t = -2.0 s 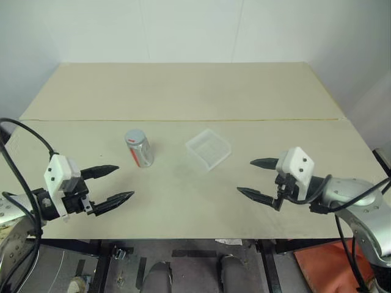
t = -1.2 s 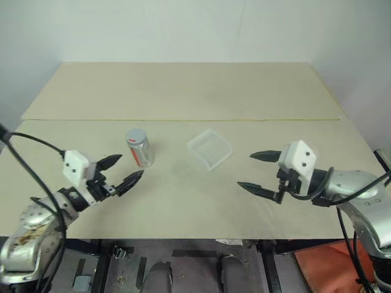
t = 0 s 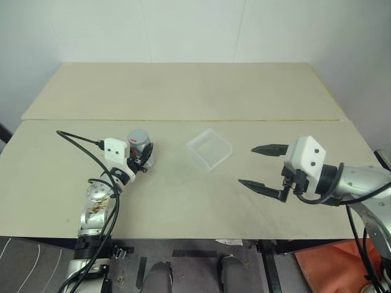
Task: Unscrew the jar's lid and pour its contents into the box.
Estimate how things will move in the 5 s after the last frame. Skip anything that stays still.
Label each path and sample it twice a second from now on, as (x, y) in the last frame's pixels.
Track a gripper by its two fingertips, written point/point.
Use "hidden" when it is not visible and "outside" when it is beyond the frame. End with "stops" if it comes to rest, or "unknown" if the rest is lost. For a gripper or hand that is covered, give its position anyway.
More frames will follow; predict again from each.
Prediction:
silver jar with red stripe: (141, 150) (162, 136) (187, 138) (189, 138) (185, 156) (182, 156) (182, 150) (186, 148) (178, 148) (182, 150) (187, 148)
grey lid with red mark: (138, 137) (159, 118) (185, 120) (188, 121) (184, 138) (181, 139) (180, 132) (185, 131) (177, 132) (181, 133) (186, 132)
left gripper: (133, 140)/(153, 143) (166, 125)/(177, 134) (194, 126)/(199, 142) (196, 127)/(202, 142) (194, 144)/(198, 164) (191, 144)/(195, 164) (190, 138)/(195, 155) (195, 137)/(200, 154) (188, 137)/(192, 154) (190, 138)/(196, 156) (195, 137)/(200, 155)
right gripper: (250, 150)/(238, 180) (230, 112)/(214, 142) (192, 107)/(177, 132) (184, 109)/(173, 128) (169, 128)/(177, 153) (178, 125)/(180, 152) (200, 109)/(186, 140) (175, 114)/(160, 140) (196, 112)/(184, 140) (197, 104)/(183, 131) (177, 107)/(162, 137)

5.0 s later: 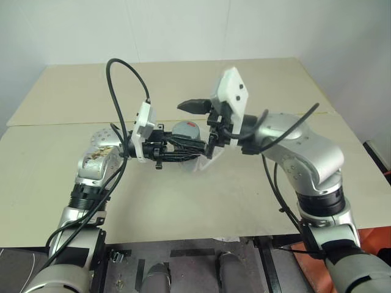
silver jar with red stripe: (187, 148) (183, 147) (178, 145) (181, 147) (183, 147) (184, 147) (183, 148) (176, 143) (169, 126) (176, 101) (209, 118)
grey lid with red mark: (186, 132) (181, 130) (177, 128) (179, 131) (181, 131) (182, 131) (192, 117) (224, 117) (250, 153) (252, 159) (255, 159)
left gripper: (195, 137)/(200, 155) (191, 135)/(196, 153) (187, 133)/(192, 151) (190, 135)/(195, 153) (191, 135)/(196, 152) (192, 135)/(197, 153) (192, 136)/(197, 154) (183, 133)/(190, 149) (175, 115)/(182, 129) (183, 91)/(187, 104) (222, 120)/(217, 128)
right gripper: (177, 107)/(162, 137) (187, 108)/(172, 137) (197, 109)/(183, 137) (208, 106)/(193, 134) (195, 110)/(182, 140) (185, 114)/(172, 142) (188, 106)/(178, 126) (219, 109)/(209, 122) (246, 141)/(234, 150) (244, 135)/(226, 147) (235, 133)/(219, 148)

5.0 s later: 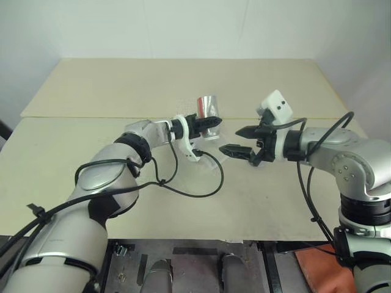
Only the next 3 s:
silver jar with red stripe: (209, 118) (210, 109) (179, 100) (156, 115) (154, 126) (151, 137) (153, 142)
left gripper: (222, 120)/(217, 128) (225, 110)/(219, 120) (184, 94)/(190, 103) (147, 111)/(165, 117) (139, 127)/(158, 138) (132, 143)/(150, 159) (119, 146)/(136, 167)
right gripper: (235, 133)/(219, 148) (234, 131)/(216, 148) (237, 132)/(221, 149) (239, 134)/(223, 151) (241, 136)/(225, 155) (243, 139)/(228, 159) (246, 141)/(232, 162)

